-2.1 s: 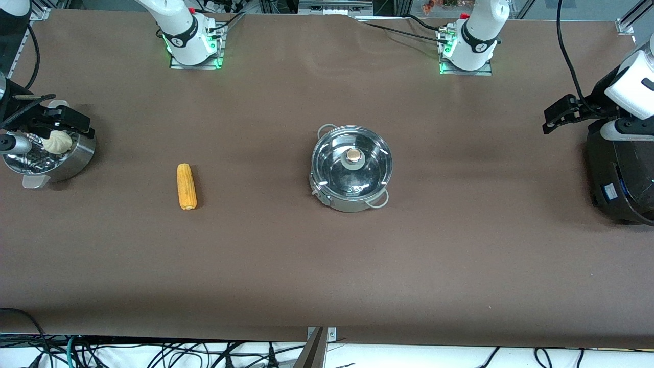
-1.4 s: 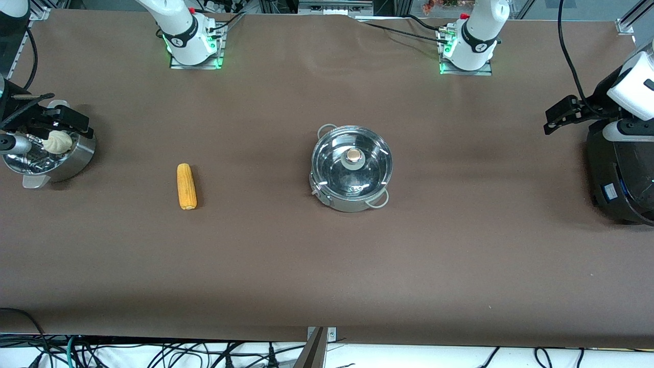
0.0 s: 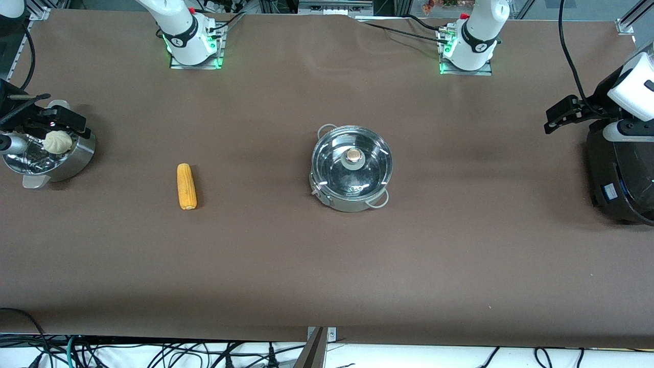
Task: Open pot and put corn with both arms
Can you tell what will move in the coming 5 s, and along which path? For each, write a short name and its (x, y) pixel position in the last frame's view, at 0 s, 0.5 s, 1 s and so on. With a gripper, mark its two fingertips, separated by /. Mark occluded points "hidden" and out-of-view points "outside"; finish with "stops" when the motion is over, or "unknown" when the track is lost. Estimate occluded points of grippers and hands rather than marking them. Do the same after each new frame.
glass pot lid with knob: (353, 163) (353, 163) (353, 163) (353, 163) (353, 163) (353, 163) (353, 163) (353, 163) (350, 164) (362, 154) (425, 157)
robot's left gripper: (547, 129)/(589, 130) (516, 125)/(556, 128) (431, 126)/(469, 129) (365, 154)/(401, 152) (345, 163)/(377, 163) (337, 159)/(368, 159) (337, 156)/(368, 156) (335, 157)/(364, 157) (343, 158)/(359, 158) (350, 150)/(367, 150) (408, 145)/(427, 143)
robot's right gripper: (47, 136)/(87, 135) (58, 146)/(97, 146) (87, 169)/(122, 169) (120, 190)/(151, 187) (146, 194)/(175, 190) (159, 193)/(186, 188) (169, 198)/(195, 193) (172, 201)/(198, 195) (172, 199)/(198, 193) (176, 198)/(195, 193) (178, 195)/(189, 192)

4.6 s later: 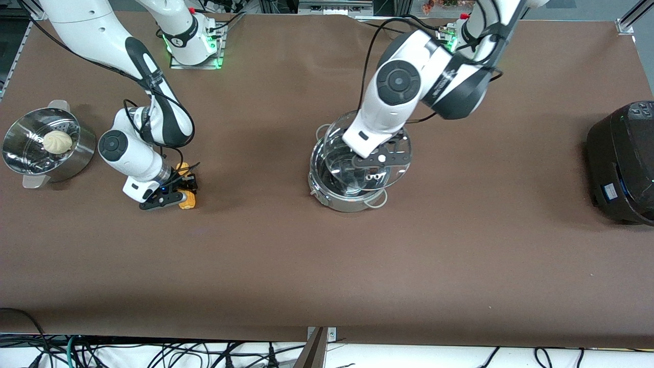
yellow corn cob: (185, 185) (179, 180) (184, 159) (235, 138) (302, 132) (335, 131) (350, 144) (347, 156) (345, 163) (344, 167) (344, 171)
glass pot lid with knob: (367, 150) (447, 159) (530, 179) (543, 200) (524, 203) stops
robot's left gripper: (359, 145)/(376, 144) (437, 151)/(456, 151) (539, 176)/(557, 180) (542, 196)/(558, 200) (525, 199)/(540, 203) (521, 199)/(536, 203) (523, 197)/(553, 206) (530, 173)/(565, 186) (537, 144)/(579, 155) (543, 144)/(586, 152) (545, 139)/(586, 139)
robot's right gripper: (179, 196)/(193, 192) (177, 192)/(187, 190) (174, 169)/(185, 167) (231, 148)/(243, 148) (294, 140)/(305, 143) (327, 139)/(338, 141) (345, 151)/(356, 152) (346, 158)/(357, 158) (335, 174)/(345, 174) (339, 172)/(349, 171) (337, 172)/(352, 172)

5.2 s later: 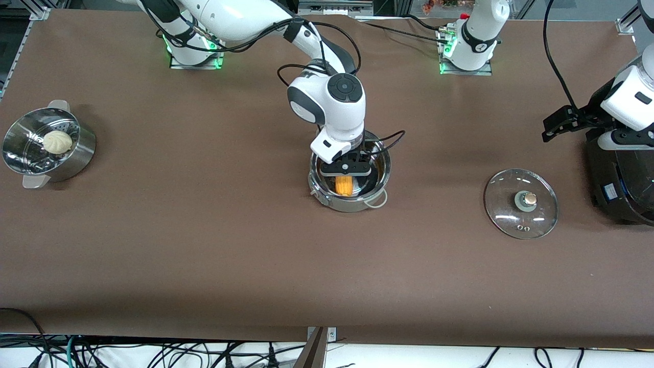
robot's right gripper: (335, 172)/(355, 171) (331, 171)/(358, 171) (314, 170)/(345, 171) (251, 177)/(287, 178) (177, 192)/(215, 197) (97, 190)/(135, 194) (71, 165)/(110, 171) (45, 156)/(85, 154) (38, 147)/(80, 139) (31, 133)/(68, 130) (30, 130)/(69, 132)

